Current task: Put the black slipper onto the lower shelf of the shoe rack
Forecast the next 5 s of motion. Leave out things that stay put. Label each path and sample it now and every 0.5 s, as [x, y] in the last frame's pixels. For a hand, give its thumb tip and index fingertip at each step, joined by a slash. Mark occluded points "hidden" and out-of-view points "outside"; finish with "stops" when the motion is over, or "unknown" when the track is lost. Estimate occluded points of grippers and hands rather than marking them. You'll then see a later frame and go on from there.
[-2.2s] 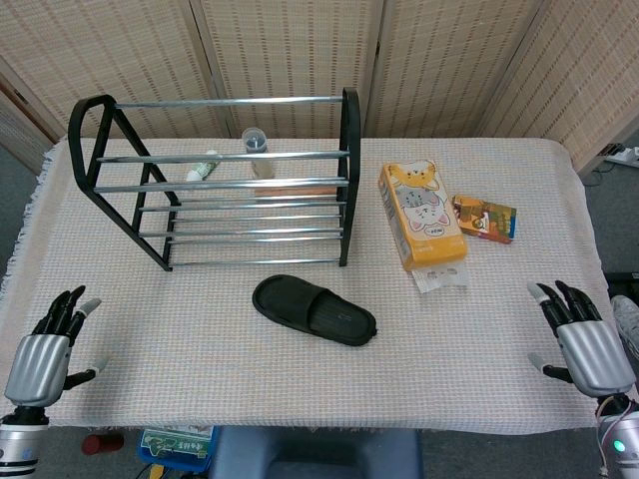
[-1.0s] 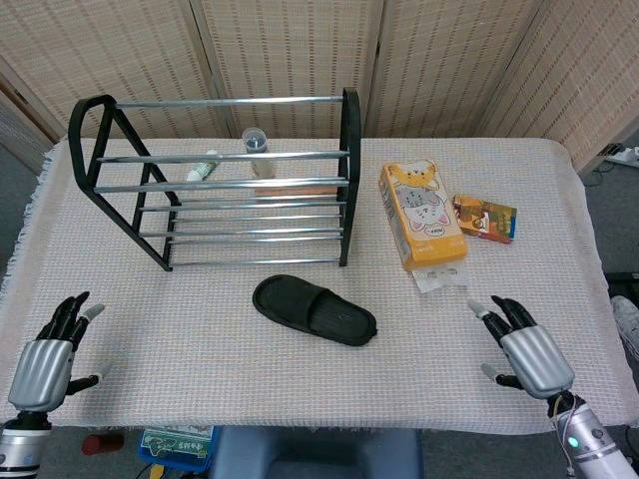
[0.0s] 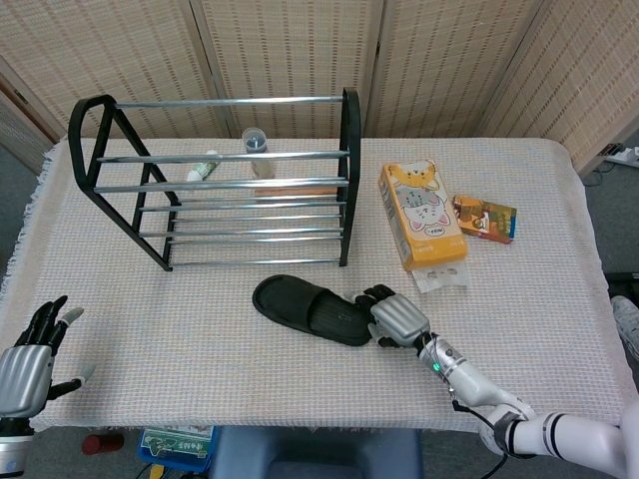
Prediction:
black slipper: [313, 310] [280, 322] [270, 327] stops
left robot hand: [93, 366]/[82, 309] [90, 366]/[79, 309] [104, 360]/[101, 303] [173, 364]/[198, 321] [228, 363]/[254, 356] [252, 368]/[276, 361] [268, 379]/[292, 375] [278, 380]/[302, 376] [282, 379]/[308, 373] [283, 380]/[306, 374] [281, 382]/[300, 378]
right robot hand: [369, 327]/[351, 296] [329, 357]/[298, 330] [326, 353]/[293, 323] [425, 318]/[398, 271] [487, 330]/[472, 268] [496, 332]/[486, 266] [506, 333]/[501, 267] [513, 334]/[509, 268] [520, 336]/[519, 268] [526, 336]/[526, 268] [527, 336]/[530, 267]

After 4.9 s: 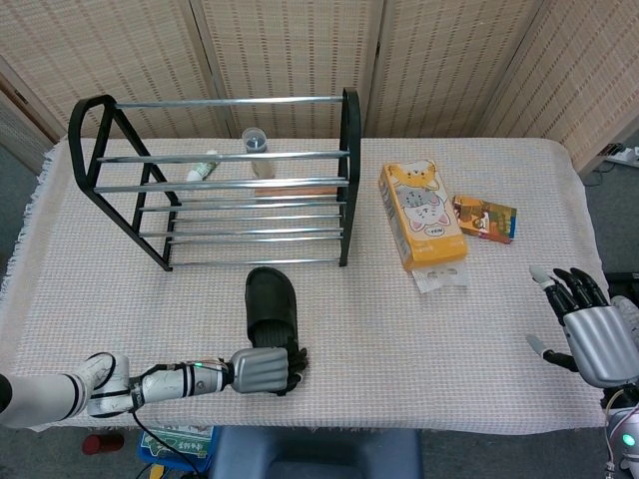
black slipper: [273, 330] [269, 334] [265, 320] [268, 290] [254, 254] [250, 238] [253, 236] [243, 235] [242, 236] [242, 236] [240, 224]
left robot hand: [283, 381]/[302, 377] [274, 386]/[296, 382] [270, 378]/[292, 374] [280, 342]/[301, 337] [272, 304]/[293, 298] [269, 287]/[289, 280] [270, 280]/[289, 273] [263, 274]/[281, 263] [259, 277]/[279, 265] [259, 278]/[279, 266] [250, 277]/[267, 267]
right robot hand: [527, 336]/[530, 267] [525, 335]/[528, 266] [524, 333]/[527, 264] [531, 333]/[535, 264] [533, 334]/[539, 264] [534, 334]/[541, 264] stops

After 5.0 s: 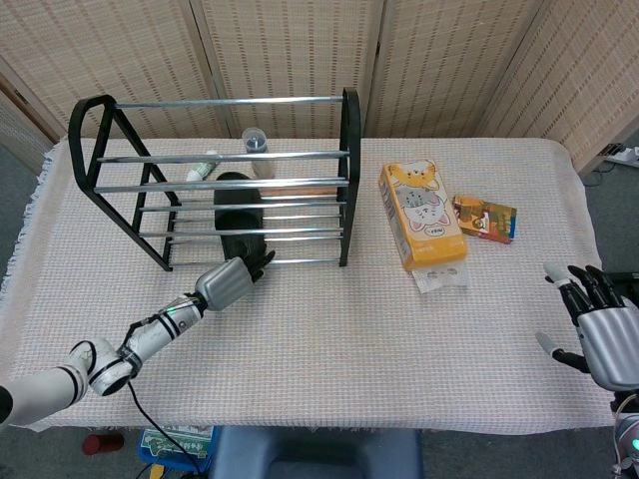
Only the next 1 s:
left robot hand: [250, 277]/[267, 267] [246, 295]/[267, 276] [201, 312]/[221, 283]

